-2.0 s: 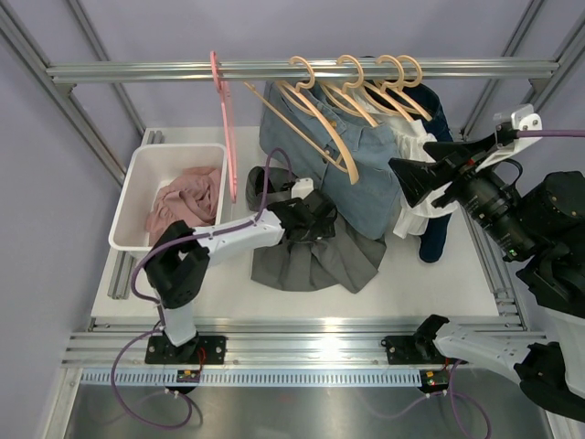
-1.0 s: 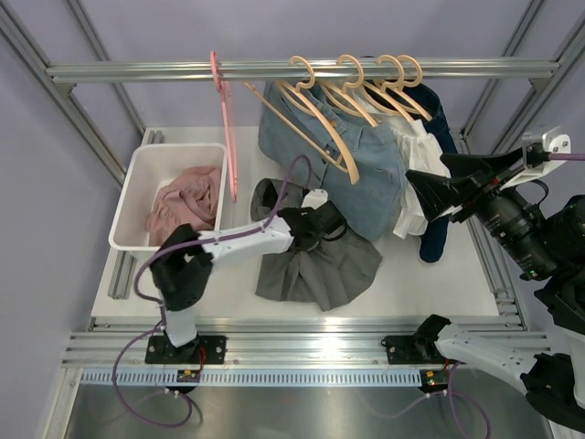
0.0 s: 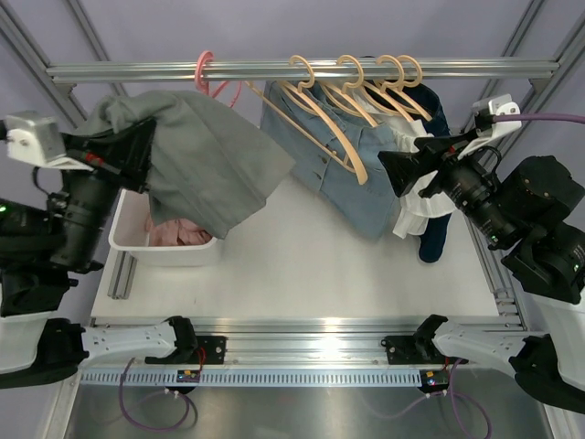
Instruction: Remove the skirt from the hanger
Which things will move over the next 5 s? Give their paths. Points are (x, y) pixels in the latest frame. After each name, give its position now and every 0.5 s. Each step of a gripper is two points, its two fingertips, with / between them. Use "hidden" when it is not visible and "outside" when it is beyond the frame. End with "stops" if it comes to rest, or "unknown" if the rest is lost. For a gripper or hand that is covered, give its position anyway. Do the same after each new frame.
gray pleated skirt: (190, 154) (133, 167) (137, 174) (159, 185) (177, 193) (182, 198) (180, 198) stops
light blue denim skirt: (336, 155) (336, 155) (336, 155) (336, 155) (337, 155) (338, 155) (332, 154) (329, 159) (346, 173) (354, 180) (325, 161)
beige plastic hanger: (310, 121) (304, 121) (303, 121) (303, 121) (303, 121) (303, 121) (302, 122) stops
pink plastic hanger: (212, 119) (222, 126) (219, 126) (215, 128) (214, 128) (219, 128) (215, 128) (216, 128) (216, 128) (215, 128) (221, 128)
robot's left gripper: (151, 118)/(152, 118) (95, 132)/(96, 132) (111, 136)/(112, 136) (152, 155)/(152, 155) (182, 180)/(182, 179) (181, 196)/(186, 189) (166, 198)/(178, 181) (159, 183)/(176, 161) (193, 186)/(215, 170) (175, 190)/(202, 176) (173, 183)/(200, 172)
robot's right gripper: (379, 151)/(414, 139) (374, 152)/(408, 139) (374, 154)/(407, 141) (383, 163)/(415, 149) (366, 156)/(401, 144) (357, 112)/(391, 106) (344, 128)/(366, 120) (349, 129)/(354, 127) (366, 112)/(371, 109) (364, 110)/(369, 108) (353, 121)/(357, 119)

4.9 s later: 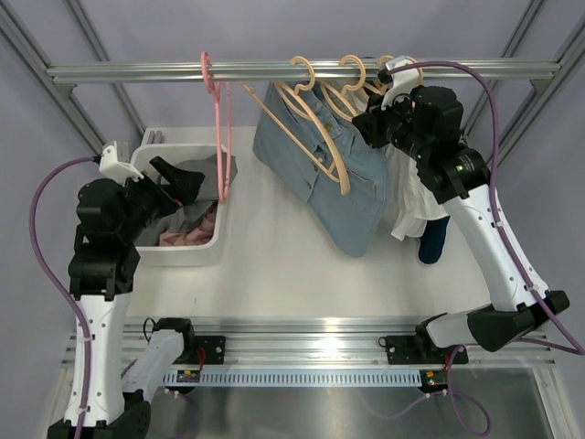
light blue denim skirt: (326, 163) (320, 155) (318, 149) (326, 154) (332, 157) (333, 161) (334, 166) (347, 168) (347, 158) (362, 163) (373, 191)
beige plastic hanger: (344, 104) (342, 102) (340, 100) (343, 102) (345, 104) (345, 104) (345, 104) (346, 101) (343, 91) (356, 96) (373, 127)
robot's left gripper: (175, 186)/(202, 174) (171, 178)/(199, 169) (174, 178)/(201, 170) (176, 179)/(203, 173) (180, 180)/(206, 175) (180, 181)/(207, 176) (181, 181)/(207, 176) (182, 179)/(208, 175) (188, 176)/(213, 174) (199, 172)/(222, 173) (228, 149)/(252, 157)
robot's right gripper: (355, 120)/(359, 118) (347, 122)/(353, 119) (331, 144)/(361, 127) (336, 149)/(364, 130) (347, 160)/(371, 144) (357, 151)/(363, 147) (365, 143)/(372, 140) (371, 131)/(378, 126) (381, 112)/(386, 106) (393, 119)/(397, 113) (404, 152)/(410, 148)

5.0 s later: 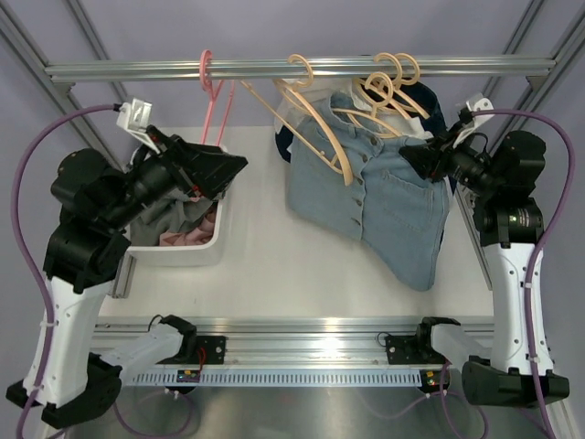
light blue denim skirt: (373, 189) (381, 224) (389, 259) (389, 270) (388, 271) (354, 250) (329, 239) (321, 232) (343, 224) (365, 217) (407, 226)
beige plastic hanger: (373, 125) (370, 162) (367, 198) (366, 209) (364, 209) (333, 194) (314, 184) (311, 178) (326, 169) (342, 160) (358, 115)
beige plastic hanger: (301, 121) (294, 121) (286, 122) (281, 122) (280, 122) (268, 123) (260, 120) (259, 118) (267, 121) (275, 123) (285, 125)
pink plastic hanger: (214, 127) (217, 127) (220, 127) (215, 127) (212, 127) (200, 126) stops
robot's left gripper: (223, 149)/(246, 157) (290, 171)/(322, 184) (348, 173)/(387, 188) (353, 173)/(389, 187) (375, 183)/(385, 187) (343, 175)/(350, 179) (302, 159)/(309, 162) (300, 154)/(307, 157) (300, 149)/(307, 152) (310, 139)/(316, 140) (311, 108)/(316, 107)
robot's right gripper: (403, 149)/(409, 145) (413, 190)/(420, 188) (404, 225)/(410, 222) (402, 229)/(408, 226) (402, 227)/(408, 223) (388, 225)/(412, 211) (376, 235)/(397, 223) (374, 238)/(397, 230) (393, 227)/(394, 227) (439, 221)/(439, 221) (494, 241)/(494, 241)

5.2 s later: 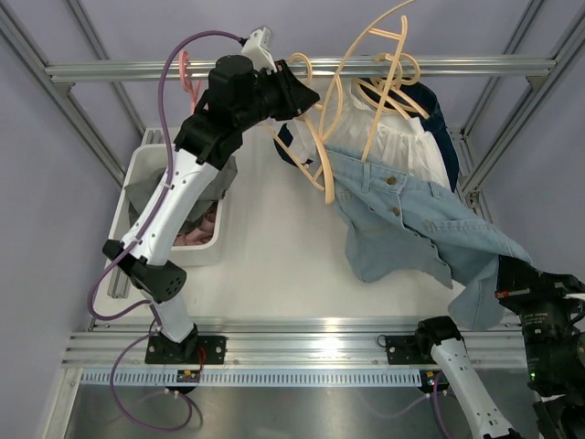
light blue denim skirt: (425, 232) (413, 261) (397, 271) (390, 272) stops
beige plastic hanger: (364, 91) (387, 122) (387, 146) (324, 239) (282, 285) (283, 293) (269, 292) (268, 291) (280, 271) (291, 201) (291, 144)
beige plastic hanger: (289, 125) (298, 117) (297, 117) (304, 114) (296, 117) (301, 116) stops
robot's left gripper: (311, 95)/(315, 94) (346, 96)/(348, 96) (351, 108)/(352, 109) (286, 198)/(286, 201) (268, 251)/(269, 253) (285, 261)/(286, 263) (288, 258)/(289, 260) (279, 258)/(280, 261) (274, 219)/(292, 251) (160, 171)/(202, 170) (167, 185)/(207, 182)
robot's right gripper: (506, 249)/(506, 249) (423, 221)/(423, 221) (388, 224)/(417, 232) (396, 214)/(425, 220) (370, 218)/(388, 214) (343, 301)/(352, 289) (337, 307)/(349, 293) (340, 311)/(349, 299) (341, 309)/(343, 304) (342, 256)/(348, 252) (323, 189)/(330, 185)

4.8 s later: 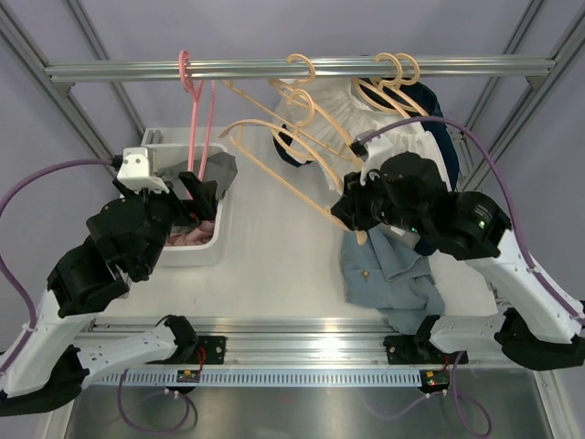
light blue denim skirt: (390, 272) (390, 272) (390, 272) (390, 272) (390, 272) (390, 272) (390, 272) (390, 272) (390, 272) (391, 274) (350, 263)
beige plastic hanger: (297, 163) (284, 123) (265, 112) (260, 113) (260, 116) (266, 117) (272, 114) (274, 115) stops
robot's left gripper: (173, 183)/(214, 181) (167, 188)/(207, 185) (172, 191)/(211, 192) (183, 193)/(220, 197) (192, 194)/(228, 200) (194, 194)/(230, 201) (231, 203)/(266, 213) (305, 232)/(338, 251) (350, 255)/(380, 271) (352, 272)/(379, 288) (344, 277)/(351, 281)
robot's right gripper: (334, 209)/(341, 206) (316, 170)/(324, 166) (297, 155)/(305, 151) (293, 160)/(300, 156) (290, 167)/(297, 164) (294, 172)/(303, 168) (294, 174)/(328, 160) (363, 152)/(405, 144) (460, 166)/(501, 165) (455, 179)/(495, 177) (454, 181)/(493, 179)

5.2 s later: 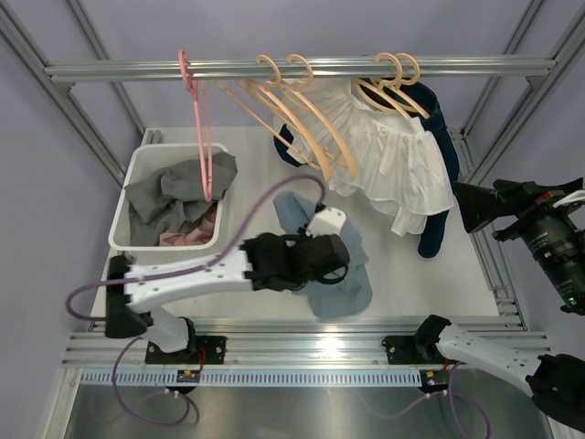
light blue denim skirt: (326, 256) (251, 167) (148, 58) (84, 83) (116, 146) (171, 179) (192, 189) stops
white ruffled skirt: (375, 149) (375, 149) (375, 149) (375, 149) (375, 149) (375, 149) (375, 149) (374, 149) (367, 150) (357, 149) (338, 134)
robot's left gripper: (311, 255)/(320, 259) (230, 177)/(241, 181) (125, 73)/(142, 71) (52, 113)/(65, 103) (109, 158)/(120, 151) (174, 189)/(183, 186) (205, 203)/(211, 198) (197, 216)/(217, 198) (183, 218)/(207, 199) (170, 188)/(195, 170) (177, 174)/(201, 162)
robot's right gripper: (454, 181)/(494, 179) (452, 174)/(492, 171) (435, 171)/(475, 166) (428, 172)/(469, 166) (426, 176)/(467, 169) (429, 175)/(470, 169) (405, 152)/(449, 146) (407, 127)/(442, 125) (394, 143)/(426, 141) (385, 147)/(407, 141) (380, 143)/(386, 141)

